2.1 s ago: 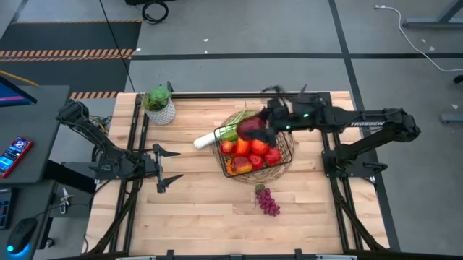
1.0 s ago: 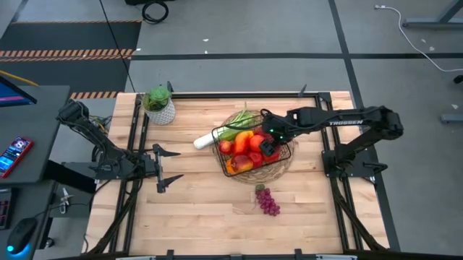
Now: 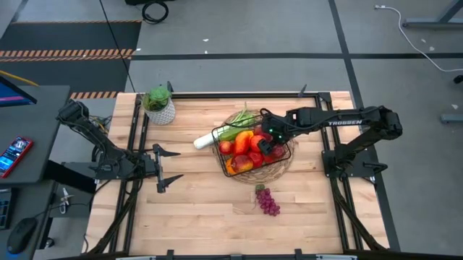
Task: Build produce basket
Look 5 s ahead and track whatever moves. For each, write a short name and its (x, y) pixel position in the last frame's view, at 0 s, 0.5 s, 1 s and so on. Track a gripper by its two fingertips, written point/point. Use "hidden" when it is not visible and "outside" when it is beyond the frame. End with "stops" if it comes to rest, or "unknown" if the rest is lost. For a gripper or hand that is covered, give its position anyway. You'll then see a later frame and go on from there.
purple grape bunch: (267, 201) (267, 201) (267, 201) (267, 201) (267, 201) (267, 201) (267, 201) (267, 200) (265, 195) (258, 172) (250, 150)
robot's right gripper: (260, 148)/(274, 138) (253, 146)/(265, 134) (249, 177)/(261, 162) (263, 200)/(277, 184) (261, 208)/(276, 195) (258, 208)/(271, 196) (260, 202)/(271, 192) (265, 202)/(270, 197) (261, 200)/(266, 195) (250, 173)/(254, 168) (241, 153)/(244, 147)

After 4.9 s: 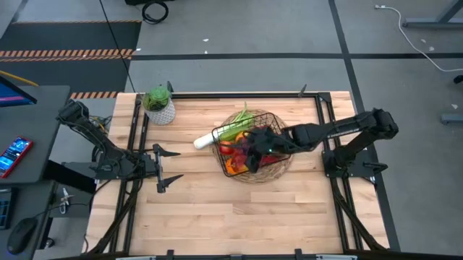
robot's left gripper: (181, 155)/(183, 175) (181, 155)/(183, 175) (181, 155)/(183, 175) (181, 155)/(183, 175) (181, 155)/(183, 175) (181, 155)/(183, 175) (180, 154)/(182, 174) (182, 144)/(186, 161) (187, 143)/(192, 158) stops
robot's right gripper: (242, 154)/(245, 149) (242, 155)/(244, 149) (248, 151)/(252, 146) (246, 151)/(253, 142) (249, 153)/(256, 141) (273, 131)/(279, 117) (283, 139)/(288, 128) (285, 150)/(284, 140) (291, 149)/(290, 135) (297, 162)/(290, 148) (293, 164)/(287, 152)

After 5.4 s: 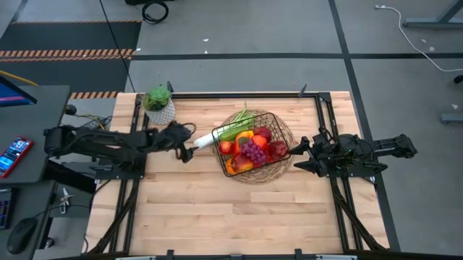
green onion bunch: (226, 131) (226, 131) (226, 130) (229, 111) (236, 100) (246, 112) (250, 125) (249, 132) (252, 125) (244, 124) (250, 132)
robot's left gripper: (192, 133)/(199, 147) (200, 133)/(205, 148) (200, 136)/(204, 146) (200, 123)/(203, 130) (205, 104)/(208, 112) (213, 113)/(213, 123) (210, 110)/(210, 118) (211, 118)/(210, 124) (212, 113)/(212, 122) (211, 129)/(213, 138) (220, 136)/(222, 146)

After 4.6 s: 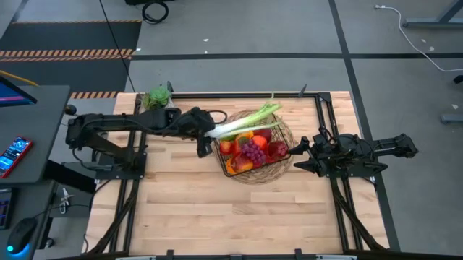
green onion bunch: (242, 124) (252, 134) stops
robot's left gripper: (213, 130)/(215, 139) (221, 135)/(223, 147) (219, 132)/(221, 148) (208, 126)/(211, 142) (189, 129)/(192, 143) (184, 135)/(185, 149) (182, 148)/(177, 164) stops

